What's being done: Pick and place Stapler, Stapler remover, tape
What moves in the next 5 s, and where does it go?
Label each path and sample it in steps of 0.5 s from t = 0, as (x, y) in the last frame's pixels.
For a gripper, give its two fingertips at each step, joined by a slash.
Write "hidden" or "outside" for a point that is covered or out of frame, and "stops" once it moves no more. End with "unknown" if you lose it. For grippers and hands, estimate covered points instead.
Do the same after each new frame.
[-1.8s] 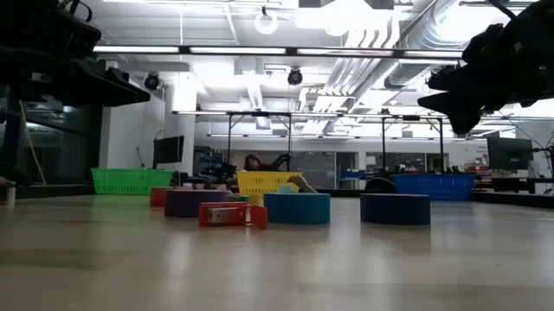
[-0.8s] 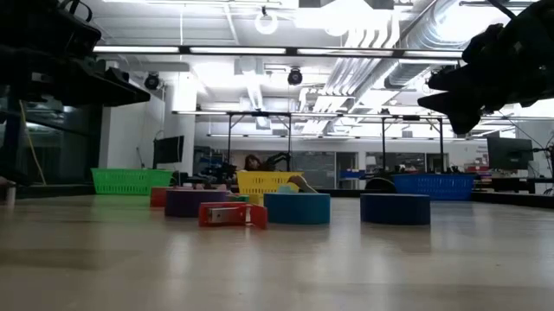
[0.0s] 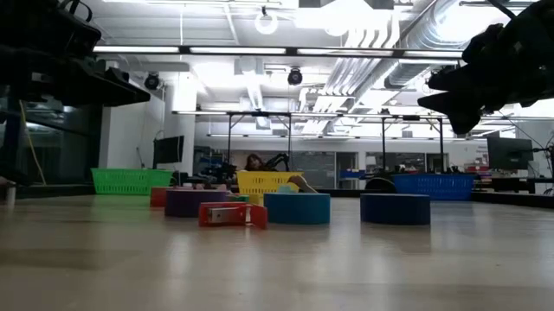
robot's right gripper: (428, 88)/(419, 102) (428, 88)/(419, 102) (428, 88)/(419, 102) (426, 88)/(418, 101) (414, 95)/(410, 106) (370, 108)/(373, 114) (328, 117)/(330, 119) (298, 144)/(293, 143) (286, 175)/(278, 171) (287, 201)/(279, 194) (283, 201)/(277, 195)

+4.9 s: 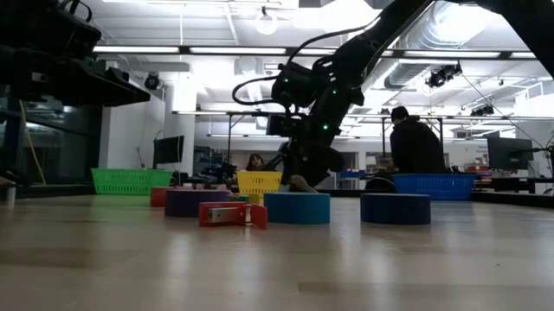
small mint green stapler: (287, 193) (307, 183) (327, 174) (376, 157) (417, 155) (419, 165) (419, 175) hidden hidden hidden hidden
robot's right gripper: (286, 202)/(278, 196) (286, 202)/(283, 197) (309, 189)/(311, 188) (382, 155)/(388, 154) (409, 155)/(415, 154) (410, 172)/(417, 172) (411, 181)/(420, 180) (407, 179)/(424, 179) (396, 175)/(419, 176) (381, 154)/(399, 155) (359, 145)/(373, 151)

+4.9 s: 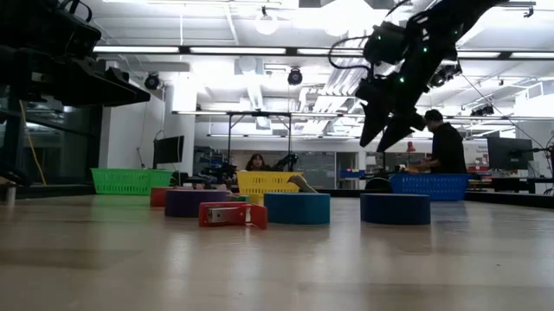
grey-brown stapler: (306, 190) (306, 190) (306, 190) (306, 190) (306, 190) (306, 190) (310, 184) (344, 159) (407, 150) (428, 163) (424, 173)
robot's right gripper: (362, 147)/(376, 152) (341, 143)/(347, 151) (324, 184)/(325, 185) (306, 200)/(308, 196) (308, 200)/(307, 197) (308, 199)/(307, 197) (306, 196)/(306, 195) (348, 161)/(349, 161) (410, 151)/(411, 151) (427, 166)/(430, 166) (423, 176)/(427, 176)

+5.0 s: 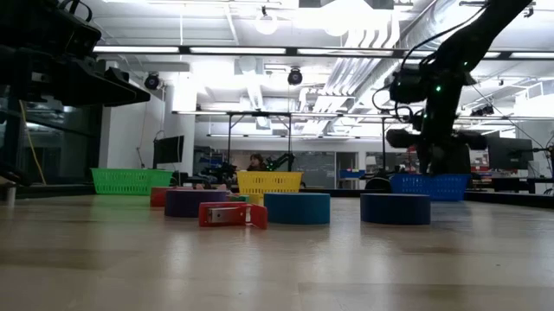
robot's right gripper: (423, 176)/(427, 176) (419, 180)/(425, 180) (403, 174)/(421, 177) (396, 146)/(413, 149) (397, 144)/(407, 152) (455, 139)/(467, 154) outside outside outside outside (527, 185)/(529, 186)

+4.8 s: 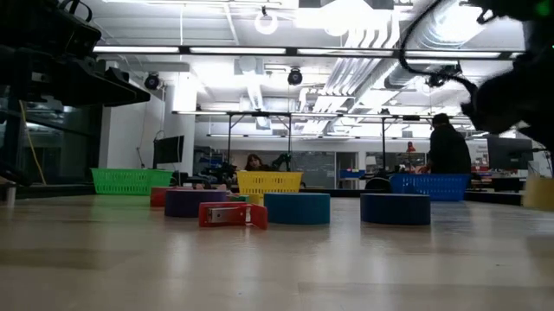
yellow tape roll: (547, 195) (437, 123) (357, 74) (305, 57) (291, 42) (277, 27) (263, 12) (251, 4) (248, 4) (249, 5) (245, 55)
robot's left gripper: (148, 99)/(134, 98) (149, 96)/(136, 95) (158, 60)/(149, 50) (173, 65)/(167, 55) (210, 42)/(205, 32) (240, 36)/(238, 25) (245, 17)/(243, 2) (248, 3)/outside (248, 2)/outside outside (246, 34)/(246, 33)
robot's right gripper: outside (443, 135)/(444, 136) (363, 87)/(363, 88) (309, 70)/(310, 70) (299, 69)/(300, 70) (292, 62)/(293, 63) (266, 21)/(267, 22) (254, 11)/(254, 12) (253, 13)/(254, 14) (253, 13)/(254, 15) (275, 28)/(284, 40)

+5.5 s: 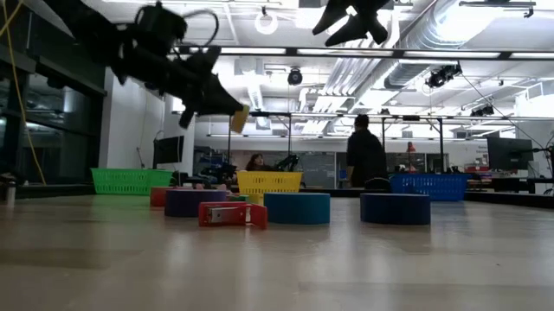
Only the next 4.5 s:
yellow tape roll: (240, 118) (254, 135) (257, 150) (251, 160) (248, 166) (246, 167) (245, 168) hidden hidden hidden
robot's left gripper: (242, 112)/(243, 110) (253, 135)/(254, 133) (259, 142)/(260, 140) (249, 153)/(250, 151) (250, 157)/(251, 155) (248, 162)/(253, 152) (247, 163)/(253, 152) (243, 168)/(250, 158) (243, 168)/(250, 158) (257, 139)/(260, 128)
robot's right gripper: (314, 33)/(325, 43) (320, 36)/(329, 44) (323, 42)/(333, 48) (325, 43)/(334, 49) (325, 44)/(334, 50) (326, 45)/(335, 50) (328, 47)/(337, 53) (328, 47)/(337, 53) (329, 48)/(338, 54) (341, 60)/(348, 65)

